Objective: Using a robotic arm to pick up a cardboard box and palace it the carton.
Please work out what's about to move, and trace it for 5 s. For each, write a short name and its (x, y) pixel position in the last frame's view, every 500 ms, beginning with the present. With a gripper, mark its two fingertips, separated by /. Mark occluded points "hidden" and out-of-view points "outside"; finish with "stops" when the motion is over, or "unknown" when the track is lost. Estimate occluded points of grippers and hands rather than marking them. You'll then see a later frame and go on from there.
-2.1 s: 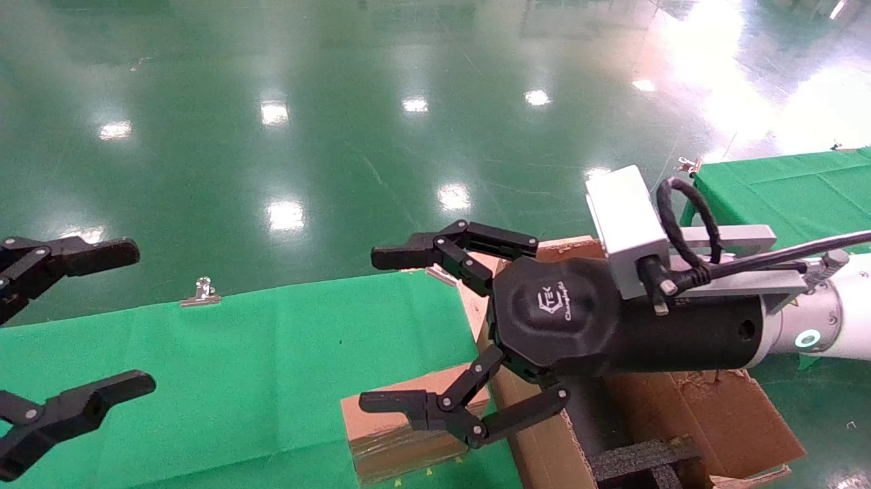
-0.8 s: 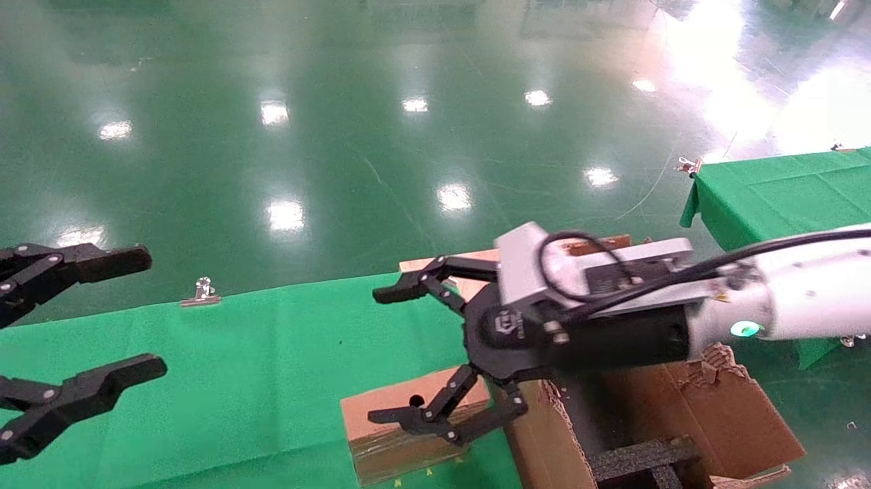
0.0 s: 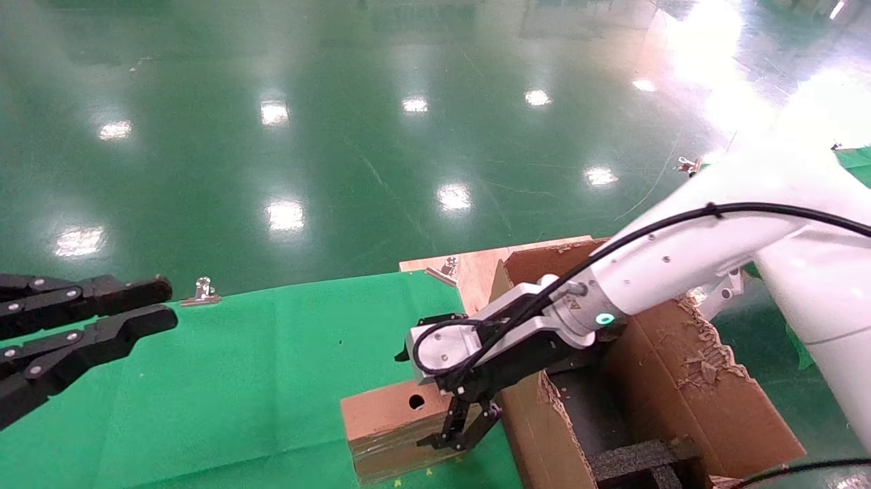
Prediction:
small cardboard box with hole: (416, 424) (416, 424) (416, 424) (413, 423) (415, 399) (407, 270) (489, 248) (594, 260) (698, 272) (691, 270) (696, 277)
robot's left gripper: (58, 348)/(52, 308) (59, 331)/(58, 322) (59, 329)/(58, 323) (59, 338)/(56, 316) (50, 368)/(41, 294) (32, 396)/(20, 279) (24, 406)/(12, 275) stops
robot's right gripper: (419, 437)/(402, 369) (440, 429)/(414, 369) (439, 426)/(414, 369) (433, 421)/(414, 378) (428, 401)/(419, 381) (429, 291)/(424, 279) (453, 198)/(448, 185) (586, 216)/(583, 204) (707, 260)/(705, 248) (706, 264)/(707, 253) (707, 266)/(712, 260)

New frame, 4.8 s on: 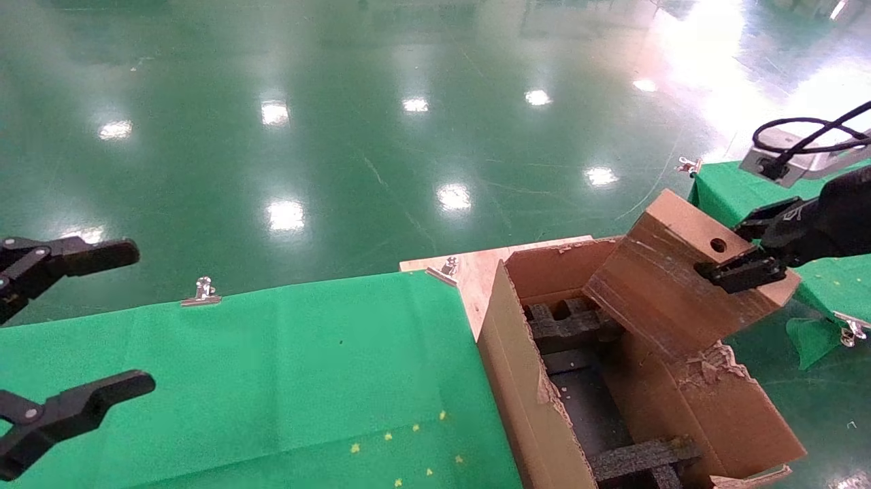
small cardboard box with hole: (691, 276) (702, 278) (698, 302) (694, 325) (690, 348) (671, 355) (656, 363) (648, 371) (646, 374) (642, 376) (636, 392)
robot's right gripper: (703, 266)/(706, 258) (712, 267)/(717, 262) (709, 289)/(715, 286) (708, 316)/(715, 314) (694, 331)/(702, 329) (672, 342)/(679, 339) (654, 352)/(661, 350) (641, 367)/(647, 365) (636, 374)/(641, 371) (634, 374)/(645, 369) (632, 358)/(657, 346)

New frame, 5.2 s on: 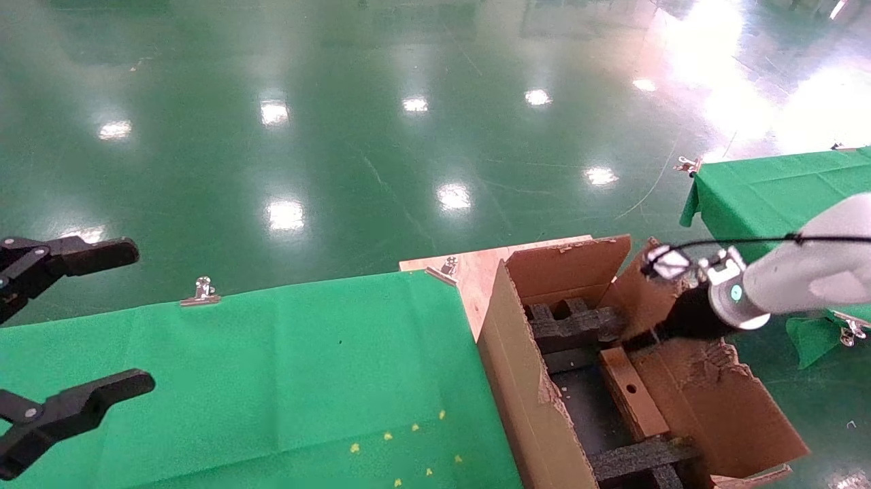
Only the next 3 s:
robot's right gripper: (629, 337)/(659, 322) (581, 265)/(614, 242) (540, 251)/(568, 228) (499, 263)/(525, 234) (437, 292)/(457, 245) (392, 327)/(406, 256) (372, 366)/(381, 266)

